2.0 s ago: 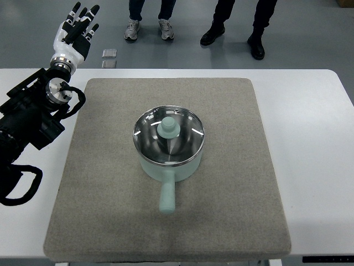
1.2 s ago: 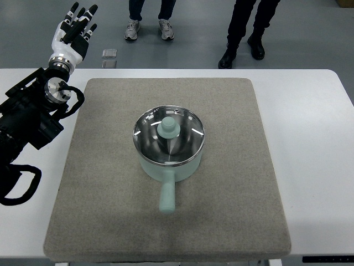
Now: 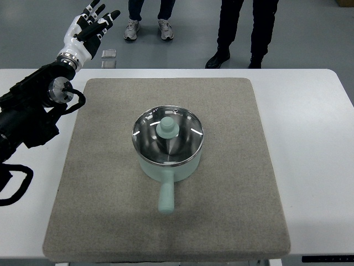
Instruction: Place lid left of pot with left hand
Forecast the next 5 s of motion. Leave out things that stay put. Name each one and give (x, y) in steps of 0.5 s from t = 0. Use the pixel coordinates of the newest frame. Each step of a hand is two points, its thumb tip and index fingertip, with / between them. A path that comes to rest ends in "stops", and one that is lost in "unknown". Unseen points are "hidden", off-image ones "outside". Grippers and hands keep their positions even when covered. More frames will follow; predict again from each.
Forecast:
white and black robot left hand: (118, 12)/(98, 1) (152, 55)/(145, 18) (162, 97)/(190, 47) (153, 108)/(192, 72) (144, 119)/(194, 98) (136, 124)/(188, 112) (141, 123)/(195, 113) (144, 127)/(198, 119) (147, 129)/(201, 121) (148, 131)/(200, 123) (150, 132)/(199, 126)

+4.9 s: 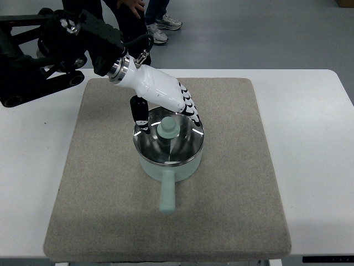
glass lid with mint knob: (169, 135) (169, 135) (169, 135) (169, 135) (169, 135) (169, 135) (171, 132) (174, 124) (172, 112) (157, 91) (129, 84)
white and black robot left hand: (149, 133)/(199, 126) (153, 131)/(197, 126) (154, 130)/(191, 127) (157, 129)/(184, 128) (160, 129)/(178, 129) (160, 128)/(177, 129) (163, 124)/(180, 125) (167, 116)/(184, 116) (164, 104)/(181, 103) (149, 84)/(165, 81) (121, 78)/(136, 73)

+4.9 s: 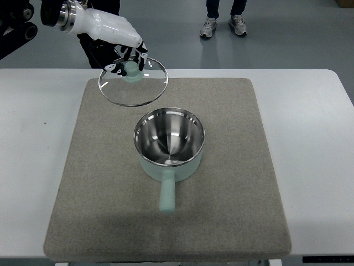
glass lid with mint knob: (133, 81) (115, 92) (109, 106) (107, 115) (106, 118) (105, 120) stops
white and black robot left hand: (126, 75)/(141, 70) (107, 86)/(122, 81) (101, 101)/(115, 96) (99, 111)/(112, 105) (97, 115)/(114, 107) (94, 119)/(119, 106) (93, 122)/(123, 105) (108, 91)/(138, 57) (116, 46)/(128, 22) (118, 9)/(113, 0) outside

